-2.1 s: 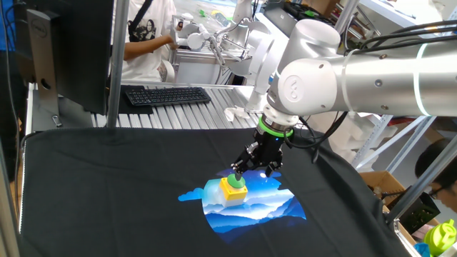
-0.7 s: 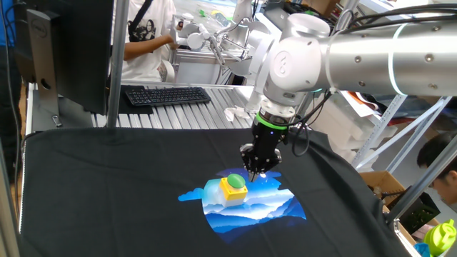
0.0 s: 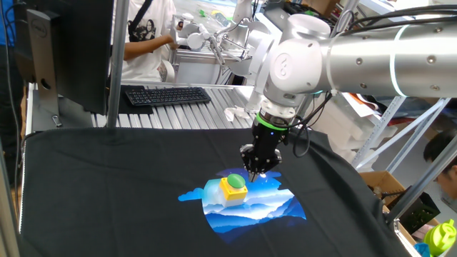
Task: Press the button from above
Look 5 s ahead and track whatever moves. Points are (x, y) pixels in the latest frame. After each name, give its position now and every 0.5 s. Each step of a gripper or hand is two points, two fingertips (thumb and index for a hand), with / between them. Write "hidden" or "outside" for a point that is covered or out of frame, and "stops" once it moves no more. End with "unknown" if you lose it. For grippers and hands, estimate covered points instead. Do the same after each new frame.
human hand on the right: outside outside (451, 188)/(448, 183) (444, 194)/(439, 190) outside outside outside outside (421, 228)/(417, 226) outside outside

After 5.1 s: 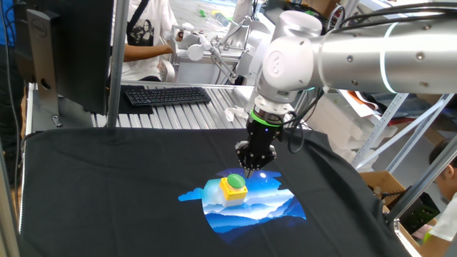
human hand on the left: (174, 46)/(176, 52) (172, 45)/(175, 50) (173, 44)/(176, 49) (173, 44)/(176, 50) (173, 46)/(176, 52) (174, 49)/(176, 54) (174, 49)/(176, 54) (174, 49)/(176, 54) (174, 48)/(176, 53) (175, 39)/(177, 45) (177, 29)/(179, 34)
gripper: (246, 176)/(246, 176) (242, 169)/(242, 169) (243, 166)/(243, 166) (242, 164)/(242, 164) (241, 169)/(241, 169) stops

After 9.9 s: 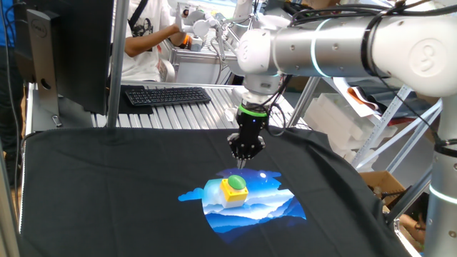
human hand on the left: (179, 26)/(181, 31) (179, 26)/(181, 31) (179, 26)/(181, 31) (179, 26)/(181, 31) (179, 26)/(181, 31) (179, 26)/(181, 31) (181, 31)/(186, 37) (185, 44)/(194, 51) (180, 51)/(187, 58) (176, 59)/(184, 66) (184, 50)/(193, 56)

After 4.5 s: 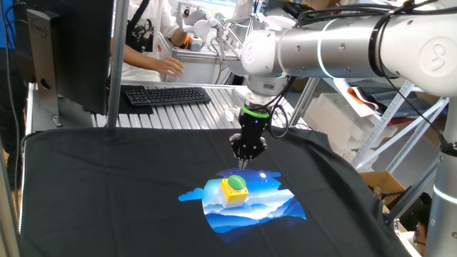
human hand on the left: (176, 59)/(184, 66) (184, 50)/(193, 56) (190, 44)/(200, 50) (187, 46)/(195, 54) (178, 30)/(181, 35) (177, 32)/(180, 38) (176, 34)/(179, 41) (176, 34)/(179, 41) (179, 27)/(181, 33) (179, 36)/(184, 42) (179, 49)/(188, 56)
human hand on the right: outside outside outside outside outside outside outside (373, 136)/(366, 141) (380, 142)/(375, 149) (379, 144)/(376, 151) (378, 146)/(375, 153)
gripper: (241, 168)/(241, 168) (241, 168)/(241, 168) (241, 168)/(241, 168) (241, 169)/(241, 169) (239, 175)/(239, 175) (238, 178)/(238, 178) (237, 180)/(237, 180) (237, 180)/(237, 180) (240, 173)/(240, 173) stops

